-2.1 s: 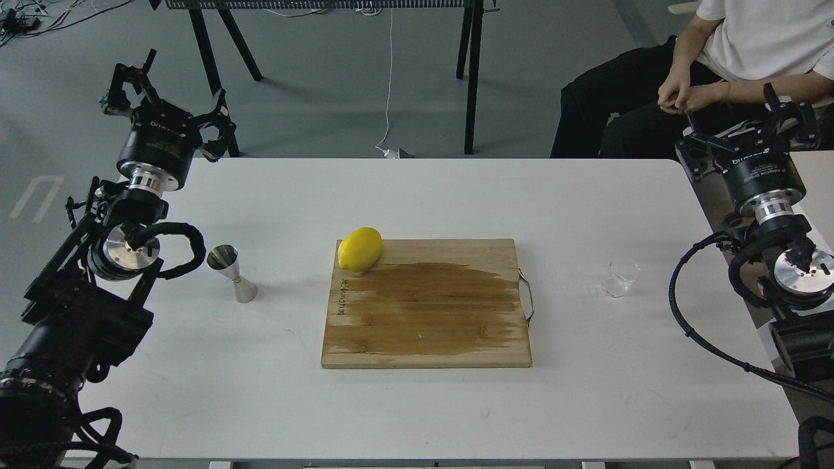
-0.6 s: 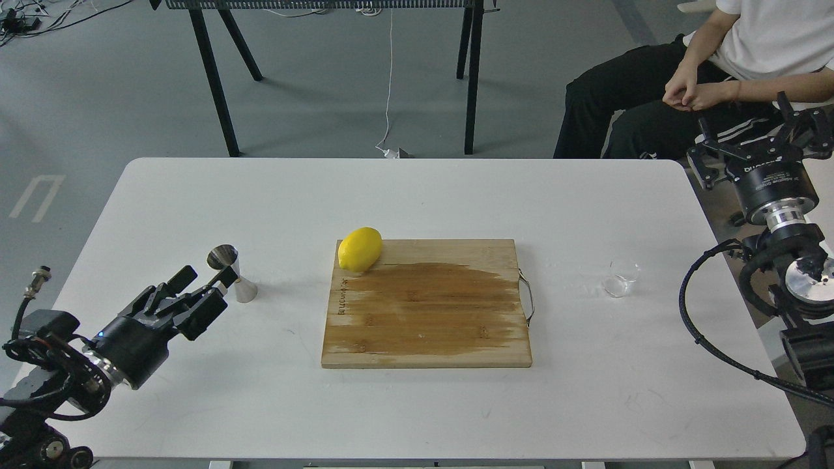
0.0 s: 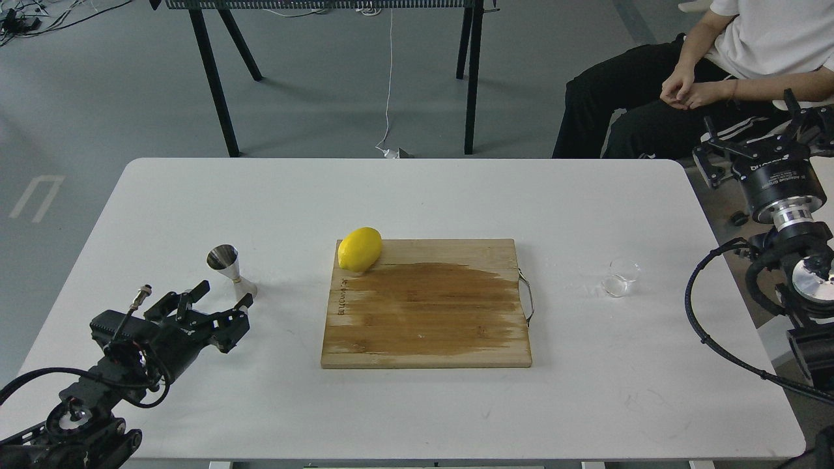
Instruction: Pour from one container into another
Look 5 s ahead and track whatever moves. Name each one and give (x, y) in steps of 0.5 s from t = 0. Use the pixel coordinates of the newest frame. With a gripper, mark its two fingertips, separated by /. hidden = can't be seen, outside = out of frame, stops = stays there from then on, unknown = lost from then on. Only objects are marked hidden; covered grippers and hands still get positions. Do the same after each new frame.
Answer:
steel jigger: (233, 272) (233, 272) (261, 243) (299, 203) (354, 189) (394, 216) (434, 243) (450, 264) (450, 267) (439, 288) (442, 287)
robot's left gripper: (253, 298)/(213, 285) (250, 278)/(226, 270) (247, 271)/(243, 270) (283, 211)/(278, 209) (390, 188)/(385, 185) (433, 246)/(429, 244) (454, 257)/(450, 253) (457, 277)/(451, 269) (464, 282)/(455, 271) (468, 295)/(451, 276) (468, 305)/(443, 275)
robot's right gripper: (786, 93)/(713, 117) (785, 94)/(712, 118) (791, 93)/(716, 117) (806, 88)/(729, 113) (827, 100)/(749, 125) outside/(762, 134) outside/(770, 118) outside/(781, 110) outside/(780, 112) stops

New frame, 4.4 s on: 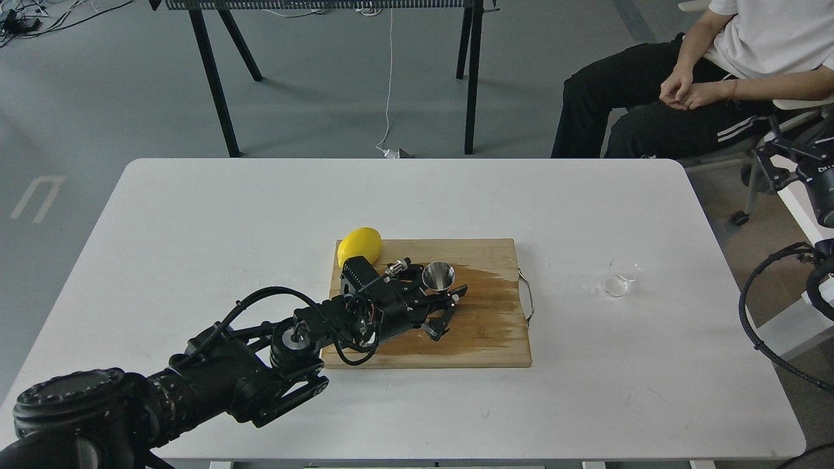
robot's left gripper: (467, 294)/(453, 277) (470, 304)/(445, 274) (439, 307)/(412, 275) (349, 306)/(321, 266) (315, 176)/(280, 169) (207, 73)/(238, 120) (212, 96)/(253, 137) (209, 94)/(251, 135) stops
robot's right gripper: outside/(779, 116) outside/(781, 117) outside/(781, 122) outside/(794, 139) outside/(804, 157) outside/(778, 204) (744, 251)/(682, 264) (696, 281)/(642, 292) (666, 278)/(616, 288) (641, 276)/(601, 283) (623, 269)/(605, 272)

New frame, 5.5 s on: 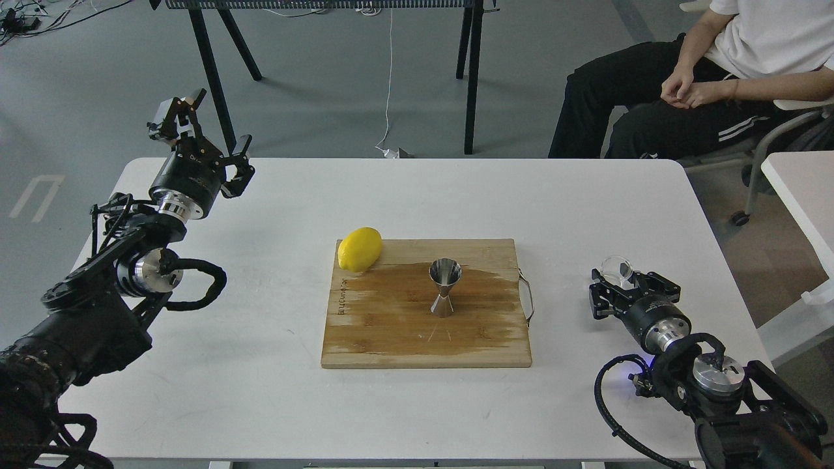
small clear glass cup: (615, 274) (580, 218) (491, 201) (469, 215) (462, 227) (450, 242) (449, 242) (447, 243) (450, 241) stops
robot's left gripper: (204, 93)/(245, 135) (197, 93)/(239, 135) (196, 93)/(238, 135) (195, 94)/(237, 136) (189, 95)/(231, 137) (187, 96)/(229, 138) stops
robot's right gripper: (616, 267)/(601, 270) (576, 206)/(562, 213) (493, 185)/(482, 198) (470, 199)/(464, 213) (460, 205)/(455, 220) (447, 220)/(445, 234) (445, 222)/(445, 235) (443, 222)/(445, 234) (444, 219)/(447, 231) (445, 219)/(449, 229) (439, 227)/(445, 235)

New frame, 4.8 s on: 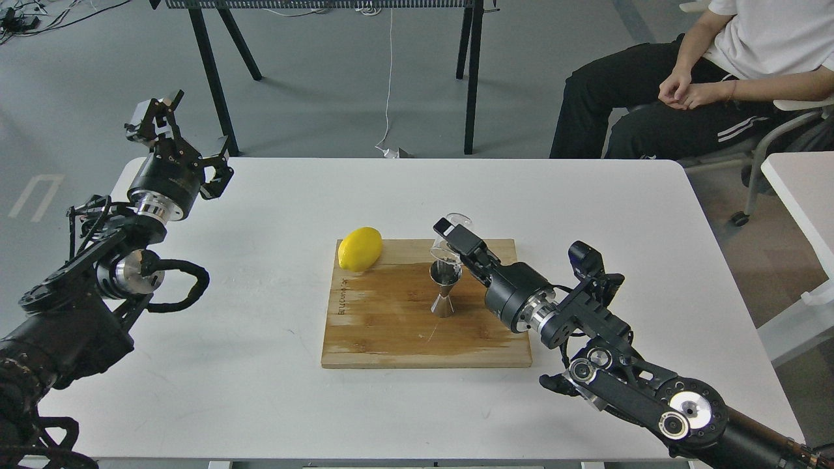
small clear glass cup: (451, 237) (452, 235) (494, 221) (587, 217) (627, 242) (624, 262) (620, 270) stops
robot's left gripper: (182, 95)/(224, 137) (180, 94)/(222, 136) (169, 89)/(214, 131) (154, 84)/(202, 126) (161, 88)/(209, 128) (160, 88)/(208, 128) (159, 87)/(208, 127) stops
robot's right gripper: (443, 223)/(448, 232) (438, 224)/(445, 232) (475, 210)/(479, 220) (591, 189)/(581, 202) (636, 234)/(621, 242) (623, 256)/(606, 261) (629, 260)/(600, 269) (631, 265)/(602, 274) (627, 266)/(605, 272) (645, 263)/(598, 277) (639, 221)/(590, 238)

